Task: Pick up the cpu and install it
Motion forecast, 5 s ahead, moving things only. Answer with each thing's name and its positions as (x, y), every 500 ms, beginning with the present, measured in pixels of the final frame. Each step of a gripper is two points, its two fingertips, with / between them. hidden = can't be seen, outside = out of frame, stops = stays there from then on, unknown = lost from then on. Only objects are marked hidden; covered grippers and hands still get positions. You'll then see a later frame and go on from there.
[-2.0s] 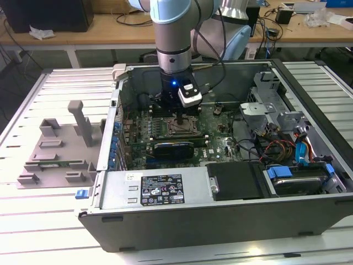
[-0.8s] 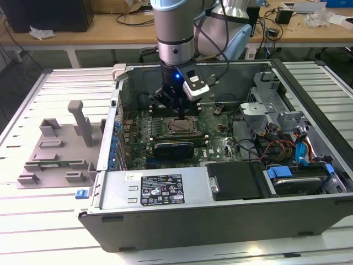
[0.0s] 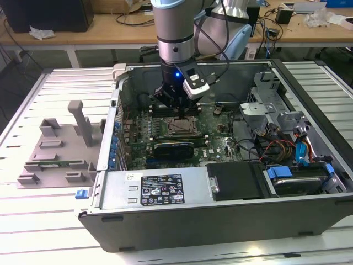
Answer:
gripper: (182, 118)/(182, 118) (182, 118)/(182, 118) (182, 119)/(182, 119) (183, 122)/(183, 122) (183, 124)/(183, 124) (183, 127)/(183, 127) (184, 129)/(183, 129) (182, 130)/(182, 130) (180, 130)/(179, 130) stops

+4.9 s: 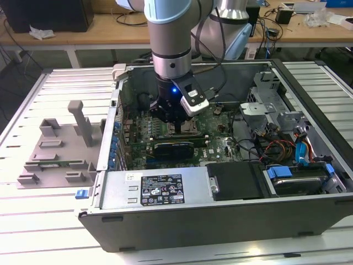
gripper: (179, 132)/(178, 132) (178, 133)/(178, 133) (177, 135)/(177, 135) (176, 135)/(176, 135) (174, 136)/(174, 136) (171, 135)/(171, 135) stops

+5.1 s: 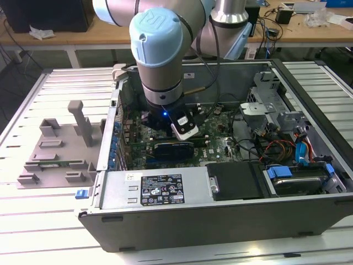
gripper: (170, 135)/(170, 135) (169, 135)/(169, 135) (167, 134)/(167, 134) (167, 135)/(167, 135) (167, 133)/(167, 133) (167, 135)/(167, 135) (172, 131)/(172, 131) (176, 127)/(176, 127) (183, 125)/(183, 125) (185, 123)/(184, 123) (185, 122)/(184, 122)

